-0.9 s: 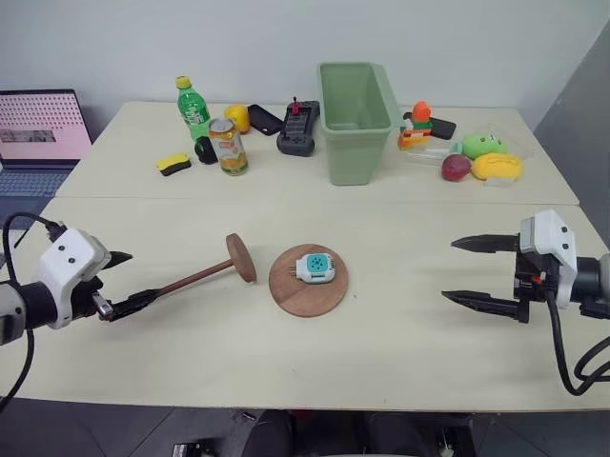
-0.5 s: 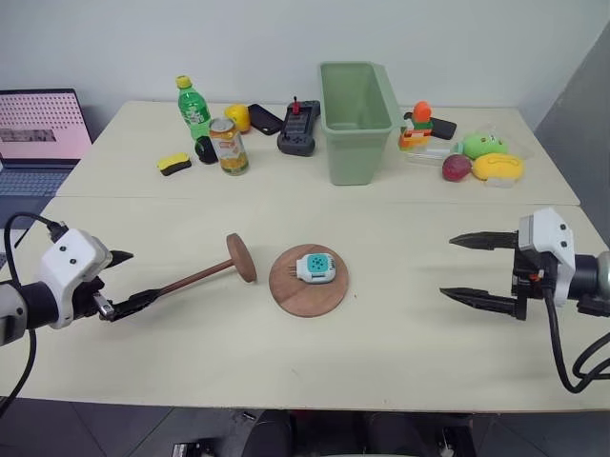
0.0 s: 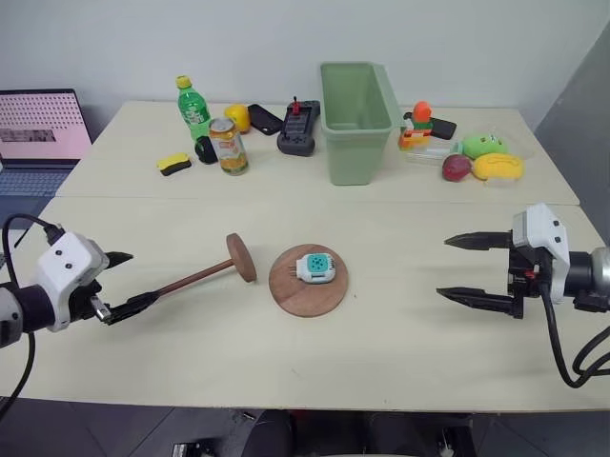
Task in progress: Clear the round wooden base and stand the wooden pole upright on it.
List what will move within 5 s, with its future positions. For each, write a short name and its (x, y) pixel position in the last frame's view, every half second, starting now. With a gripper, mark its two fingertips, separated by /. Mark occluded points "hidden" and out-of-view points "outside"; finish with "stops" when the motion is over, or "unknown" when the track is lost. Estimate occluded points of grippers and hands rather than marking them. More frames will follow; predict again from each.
white and teal plug adapter: (314, 268) (314, 268) (314, 268) (341, 261) (409, 241) (502, 269) (528, 280) hidden hidden hidden hidden
left gripper: (134, 256)/(161, 293) (181, 256)/(201, 299) (228, 256)/(241, 304) (264, 247)/(276, 298) (311, 226)/(323, 276) (381, 231)/(387, 280) (404, 230)/(409, 280) (276, 208)/(290, 255) (191, 226)/(201, 270) (192, 245)/(200, 281) (202, 260)/(206, 285)
right gripper: (444, 242)/(436, 290) (386, 246)/(380, 291) (327, 250)/(325, 292) (332, 245)/(327, 282) (403, 226)/(389, 253) (499, 253)/(482, 267) (532, 263)/(513, 262) (468, 240)/(445, 268) (386, 246)/(379, 300) (367, 260)/(367, 320) (365, 268)/(365, 329)

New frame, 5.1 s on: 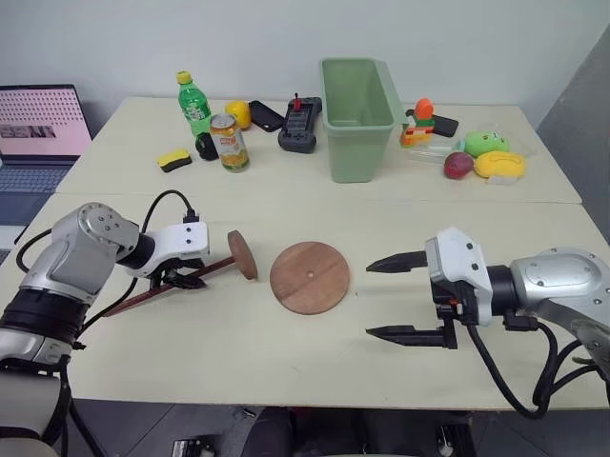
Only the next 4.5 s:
wooden pole with disc top: (199, 274) (197, 255) (283, 134) (311, 169) (326, 178) (327, 179) (308, 189) (300, 194) (297, 190) (302, 197)
left gripper: (204, 264)/(207, 286) (200, 253)/(204, 265) (300, 158)/(305, 166) (324, 189)/(330, 196) (337, 196)/(343, 203) (339, 196)/(344, 203) (323, 206)/(329, 213) (318, 210)/(323, 218) (302, 231)/(316, 249) (291, 254)/(299, 277)
right gripper: (365, 269)/(365, 330) (369, 266)/(368, 326) (377, 246)/(363, 300) (370, 263)/(355, 313) (375, 265)/(358, 313) (375, 268)/(358, 316) (373, 265)/(356, 313) stops

